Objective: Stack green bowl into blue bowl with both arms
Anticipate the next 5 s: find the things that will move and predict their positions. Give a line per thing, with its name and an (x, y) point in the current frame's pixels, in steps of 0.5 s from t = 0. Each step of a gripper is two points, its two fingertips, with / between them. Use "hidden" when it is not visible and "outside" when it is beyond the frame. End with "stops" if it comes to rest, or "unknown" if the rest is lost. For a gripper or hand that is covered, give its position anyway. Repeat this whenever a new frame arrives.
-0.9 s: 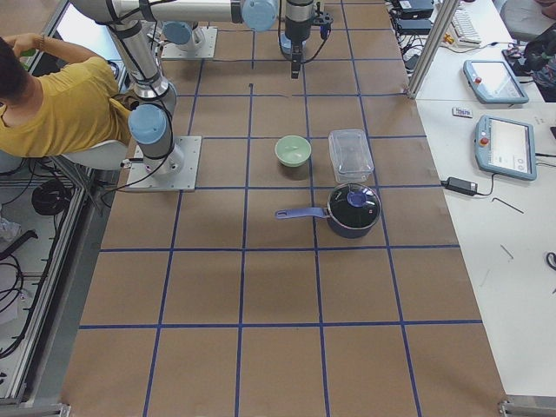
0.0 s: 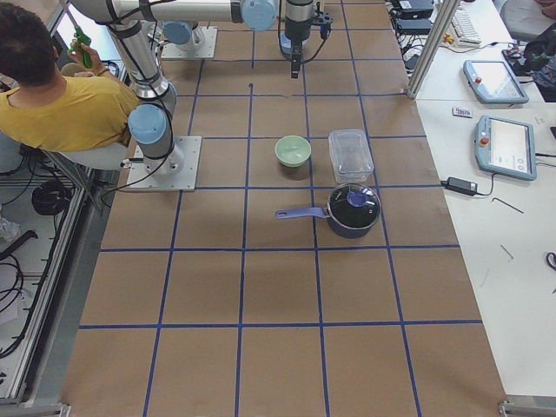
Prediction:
right gripper: (295, 78)/(295, 75) (295, 78)/(295, 75) (295, 78)/(295, 75) (295, 79)/(295, 75) (296, 88)/(297, 84) (298, 104)/(300, 100) (298, 119)/(300, 114) (297, 133)/(299, 128) (295, 148)/(298, 142) (297, 145)/(299, 140) (300, 139)/(301, 136)
left gripper: outside outside outside outside outside outside outside outside (294, 34)/(294, 30) (298, 43)/(298, 39) (302, 52)/(303, 49)

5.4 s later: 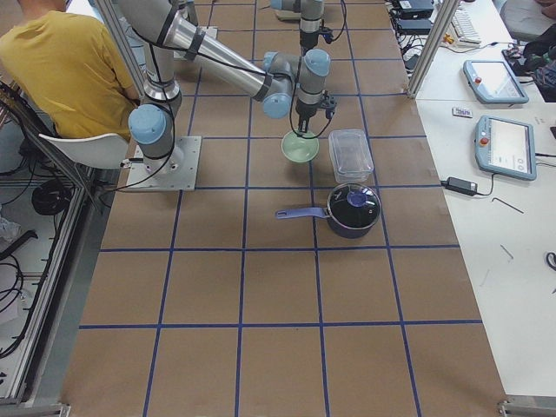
green bowl: (300, 147) (306, 133) (312, 119) (315, 103) (318, 85) (315, 83) stops
right gripper: (301, 136)/(302, 133) (308, 122)/(309, 120) (314, 109)/(315, 107) (319, 94)/(320, 91) (323, 77)/(324, 74) (319, 75)/(320, 71) (318, 74)/(319, 70) (328, 74)/(329, 70) (332, 75)/(333, 70) (317, 75)/(318, 71) (306, 75)/(307, 71)

